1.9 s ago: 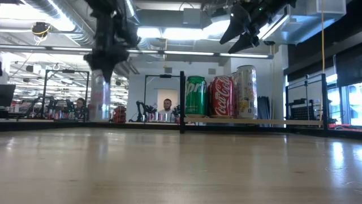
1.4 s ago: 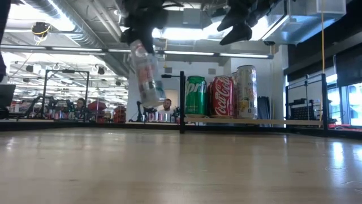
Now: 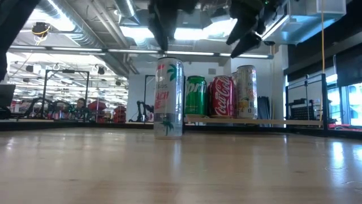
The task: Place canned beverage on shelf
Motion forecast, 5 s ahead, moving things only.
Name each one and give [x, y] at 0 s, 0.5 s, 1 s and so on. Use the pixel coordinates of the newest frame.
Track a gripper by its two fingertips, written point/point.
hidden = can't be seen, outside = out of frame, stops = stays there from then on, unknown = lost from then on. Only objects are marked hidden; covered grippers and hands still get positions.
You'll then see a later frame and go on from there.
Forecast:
white Celsius Peach Vibe can: [169, 98] [169, 98] [169, 98] [169, 98] [170, 99] [174, 99] [207, 52] [270, 40] [278, 66] [270, 80] [262, 95]
robot's left gripper: [164, 53]/[170, 43] [120, 21]/[121, 8] [65, 30]/[64, 6] [65, 28]/[60, 2] [68, 23]/outside [71, 24]/outside [89, 14]/outside [115, 8]/outside [125, 19]/outside [128, 23]/[135, 0] [130, 26]/[136, 5]
robot's right gripper: [228, 43]/[232, 56] [192, 17]/[198, 39] [158, 39]/[175, 56] [150, 47]/[172, 61] [159, 74]/[182, 83] [163, 75]/[175, 80] [199, 31]/[203, 38] [269, 19]/[266, 27] [277, 50]/[277, 53] [264, 74]/[266, 77] [258, 81]/[260, 84]

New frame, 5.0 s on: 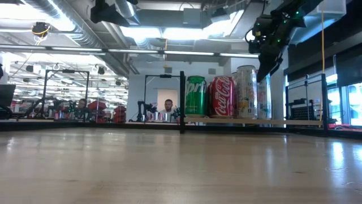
robot's left gripper: [130, 26]/[136, 5] [130, 25]/[135, 3] [130, 25]/[135, 3] [131, 26]/[135, 6] [143, 11]/outside [146, 14]/outside [144, 8]/outside outside outside outside outside
robot's right gripper: [258, 81]/[260, 84] [256, 76]/[259, 79] [257, 53]/[260, 57] [243, 11]/[249, 26] outside/[283, 6] outside outside outside outside outside outside

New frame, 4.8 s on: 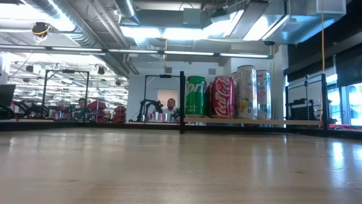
white Celsius Peach Vibe can: hidden hidden [277, 79] [273, 87] [270, 93] stops
robot's left gripper: outside outside [119, 10]/outside [123, 16]/outside [127, 11]/outside [126, 12]/outside [133, 4]/outside outside [121, 31]/[121, 31] [110, 37]/[110, 37] [100, 54]/[99, 53]
robot's right gripper: outside [358, 10]/[350, 22] [287, 60]/[289, 63] [275, 79]/[274, 81] [272, 83]/[271, 84] [274, 61]/[278, 66] [256, 20]/[258, 27] [265, 2]/[264, 3] [283, 23]/[283, 23] [305, 12]/[305, 12] [291, 30]/[290, 31]

